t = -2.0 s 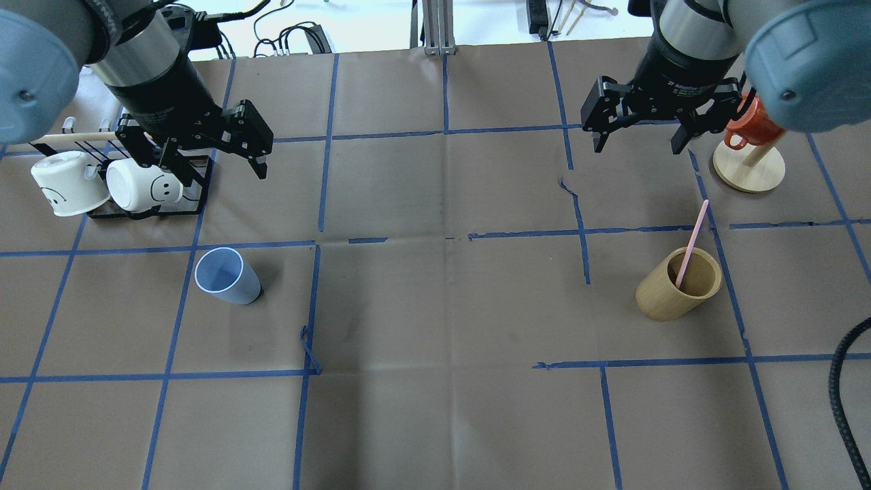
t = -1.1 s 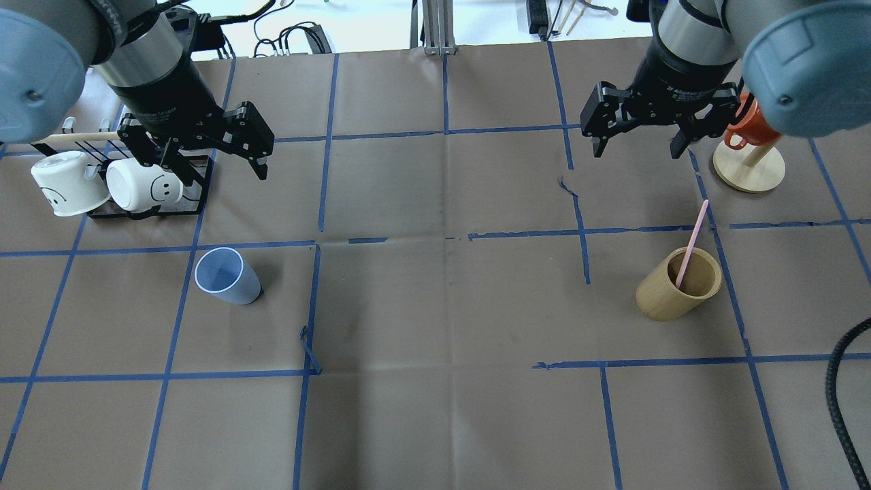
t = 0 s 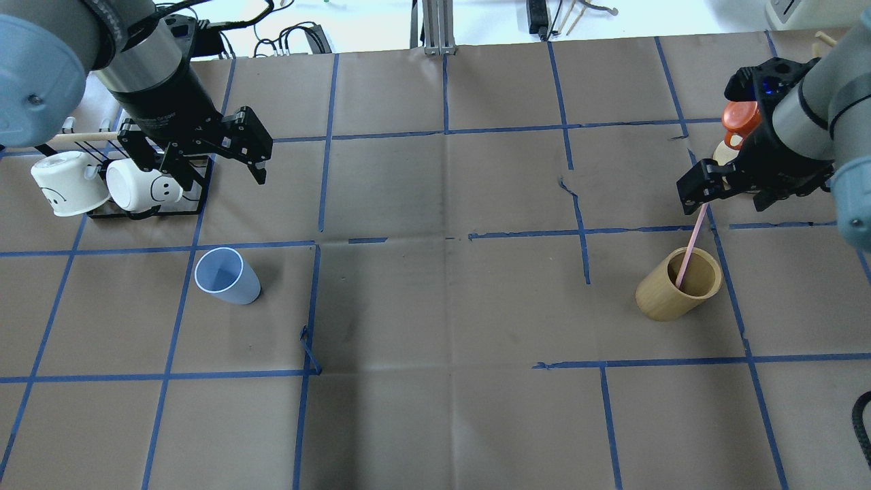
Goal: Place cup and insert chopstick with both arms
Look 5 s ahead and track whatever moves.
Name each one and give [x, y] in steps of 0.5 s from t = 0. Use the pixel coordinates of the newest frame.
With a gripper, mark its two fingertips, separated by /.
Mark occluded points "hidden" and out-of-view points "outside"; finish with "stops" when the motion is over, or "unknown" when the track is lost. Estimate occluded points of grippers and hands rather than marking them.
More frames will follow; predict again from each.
light blue cup: [227, 276] [227, 276] [227, 276] [227, 276] [227, 276] [227, 276] [230, 282] [242, 277] [293, 256] [425, 218] [442, 222]
pink chopstick: [689, 253] [689, 253] [689, 253] [689, 253] [692, 248] [716, 219] [718, 183] [673, 168] [651, 176] [635, 192] [632, 192]
robot's left gripper: [194, 185]/[261, 179] [197, 189]/[264, 183] [194, 201]/[259, 194] [201, 253]/[259, 247] [220, 287]/[273, 282] [228, 281]/[274, 277] [247, 281]/[260, 280] [260, 267]/[263, 267] [366, 219]/[369, 218] [446, 208]/[449, 207] [445, 215]/[466, 207]
robot's right gripper: [689, 207]/[756, 204] [671, 222]/[732, 218] [667, 228]/[726, 225] [684, 228]/[704, 227] [699, 211]/[703, 211] [721, 170]/[725, 170] [724, 120]/[729, 120] [670, 99]/[675, 99] [643, 117]/[648, 117] [638, 129]/[643, 129] [636, 131]/[641, 131]

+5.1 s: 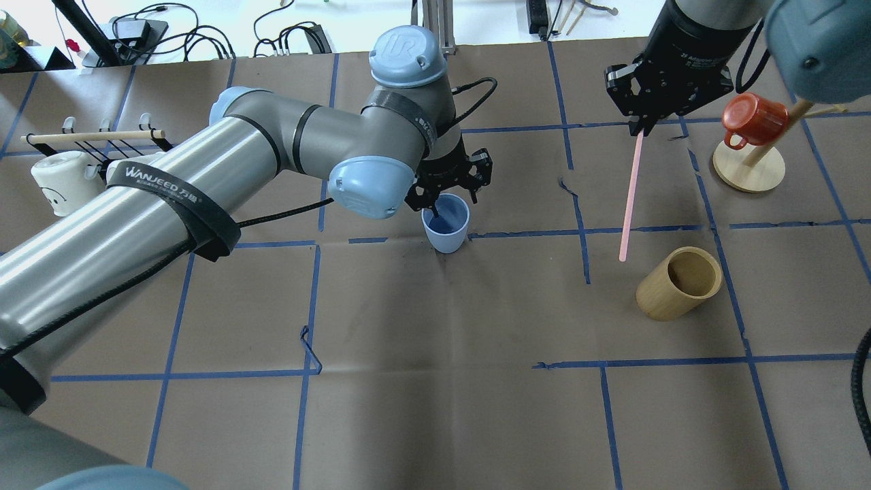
pink chopstick: [631, 192] [629, 188] [555, 152] [467, 140] [449, 160] [452, 179] [453, 185] stops
robot's left gripper: [436, 210]/[469, 198] [369, 178]/[425, 161] [276, 171]/[341, 163] [222, 185]/[291, 176] [205, 192]/[277, 184] stops
robot's right gripper: [636, 130]/[640, 130] [633, 127]/[638, 127] [565, 94]/[570, 94] [474, 84]/[478, 85] [456, 109]/[460, 109] [459, 132]/[463, 132] [448, 136]/[474, 138] [467, 107]/[527, 107] [577, 107]/[648, 104] [606, 133]/[679, 131] [607, 136]/[681, 134]

